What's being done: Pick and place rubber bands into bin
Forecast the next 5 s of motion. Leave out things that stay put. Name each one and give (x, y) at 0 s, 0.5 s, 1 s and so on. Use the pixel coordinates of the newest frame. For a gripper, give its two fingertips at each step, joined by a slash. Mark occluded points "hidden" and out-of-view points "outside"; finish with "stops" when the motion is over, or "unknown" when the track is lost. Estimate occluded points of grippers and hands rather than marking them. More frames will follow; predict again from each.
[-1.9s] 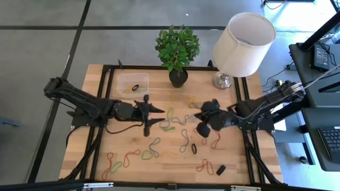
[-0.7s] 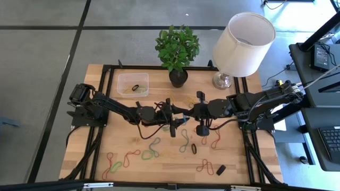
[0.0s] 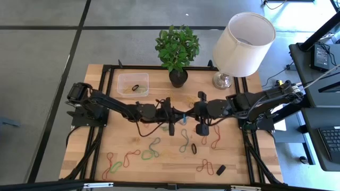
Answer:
blue rubber band: (184, 119) (163, 101) (140, 90) (132, 89) hidden hidden (128, 86) hidden (128, 86) stops
robot's left gripper: (188, 114)/(188, 114) (163, 97)/(163, 98) (139, 87)/(139, 87) (132, 87)/(132, 87) (127, 86)/(128, 87) (127, 81)/(130, 82) (133, 80)/(134, 80) (147, 93)/(147, 93) (146, 106)/(146, 106) (141, 126)/(141, 126) (143, 134)/(143, 134)
robot's right gripper: (185, 115)/(185, 114) (185, 114)/(185, 110) (180, 113)/(182, 110) (181, 117)/(183, 115) (180, 117)/(182, 116) (180, 116)/(182, 114) (193, 120)/(193, 120) (197, 120)/(197, 120) (192, 122)/(192, 121) (200, 127)/(200, 127) (210, 125)/(210, 125)

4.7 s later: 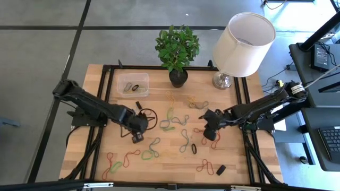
yellow rubber band: (139, 133) hidden hidden hidden hidden hidden hidden hidden hidden hidden (141, 85)
robot's left gripper: (139, 130)/(139, 130) (141, 137)/(142, 138) (138, 141)/(141, 143) (140, 144)/(140, 144) (141, 126)/(141, 126) (131, 88)/(131, 88) (130, 69)/(130, 69) (137, 75)/(137, 75) (137, 76)/(138, 78) (139, 77)/(140, 78) (153, 101)/(153, 101)
robot's right gripper: (205, 127)/(205, 127) (211, 125)/(211, 125) (212, 124)/(212, 124) (212, 124)/(212, 124) (212, 124)/(212, 124) (211, 124)/(211, 123) (209, 116)/(209, 115) (208, 112)/(209, 112) (208, 112)/(208, 112) (208, 112)/(208, 112) (216, 117)/(216, 116)

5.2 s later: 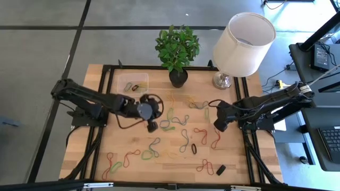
red rubber band: (216, 137) (216, 137) (216, 137) (208, 130) (198, 118) (180, 105) (173, 104) (170, 104) (151, 85) (133, 82) (130, 84)
robot's left gripper: (161, 114)/(161, 114) (164, 119)/(164, 119) (165, 119)/(165, 119) (165, 116)/(165, 116) (170, 107)/(172, 113) (177, 95)/(179, 104) (179, 97)/(180, 104) (178, 98)/(178, 98) (155, 79)/(155, 79) (140, 70)/(140, 71) (133, 79)/(133, 79)
robot's right gripper: (220, 120)/(221, 120) (219, 127)/(221, 125) (218, 128)/(220, 126) (214, 126)/(214, 126) (199, 115)/(199, 115) (181, 101)/(181, 101) (172, 99)/(172, 99) (172, 97)/(173, 97) (176, 97)/(177, 94) (183, 109)/(184, 106) (186, 118)/(187, 116)

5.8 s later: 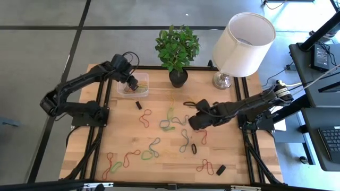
gray-blue rubber band: (198, 105) (198, 105) (198, 105) (200, 102) (198, 100) (191, 104) (189, 107) (188, 108) (170, 97) (145, 89) (134, 88)
yellow rubber band: (192, 101) (192, 101) (192, 101) (195, 100) (197, 100) hidden hidden hidden (200, 100) hidden hidden
robot's left gripper: (135, 79)/(137, 81) (140, 83)/(141, 85) (144, 90)/(145, 92) (151, 90)/(152, 93) (167, 94)/(168, 97) (187, 99)/(188, 107) (195, 103)/(196, 108) (195, 107)/(195, 107) (176, 96)/(176, 96) (145, 79)/(145, 79) (134, 81)/(134, 81)
robot's right gripper: (198, 114)/(200, 113) (207, 105)/(210, 104) (208, 104)/(210, 104) (205, 104)/(205, 104) (199, 95)/(199, 95) (191, 98)/(191, 98) (191, 104)/(191, 104) (191, 106)/(191, 105) (191, 107)/(193, 102) (189, 108)/(191, 104) (185, 112)/(188, 109)

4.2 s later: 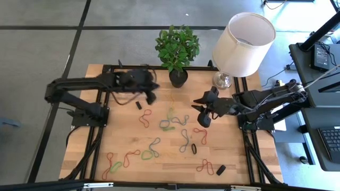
gray-blue rubber band: (158, 90) (136, 88) (133, 88) (130, 88) hidden (129, 89) stops
yellow rubber band: (168, 154) (168, 154) (168, 154) (168, 154) (168, 154) (168, 154) (168, 154) (168, 154) hidden hidden (161, 121)
robot's left gripper: (159, 86)/(159, 86) (139, 79)/(139, 79) (133, 82)/(134, 83) (134, 80)/(137, 83) (145, 83)/(146, 85) (159, 110)/(159, 113) (167, 133)/(165, 138) (169, 147)/(165, 154) (166, 151)/(166, 152) (167, 138)/(167, 138) (155, 107)/(155, 107)
robot's right gripper: (192, 107)/(194, 103) (186, 111)/(189, 107) (185, 112)/(188, 109) (197, 116)/(199, 115) (206, 116)/(206, 116) (210, 114)/(210, 114) (211, 114)/(211, 113) (213, 115)/(213, 115) stops

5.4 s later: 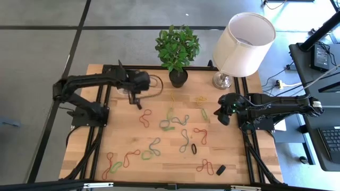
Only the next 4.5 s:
red rubber band: (131, 158) (131, 158) (131, 158) (131, 158) (131, 158) (131, 158) (131, 158) (131, 158) (131, 158) (138, 152)
robot's left gripper: (139, 89)/(139, 89) (134, 77)/(134, 77) (133, 77)/(133, 78) (131, 72)/(132, 76) (137, 89)/(138, 92) (140, 114)/(142, 116) (133, 133)/(137, 138) (130, 149)/(132, 153) (130, 152)/(132, 155) (142, 144)/(142, 144)

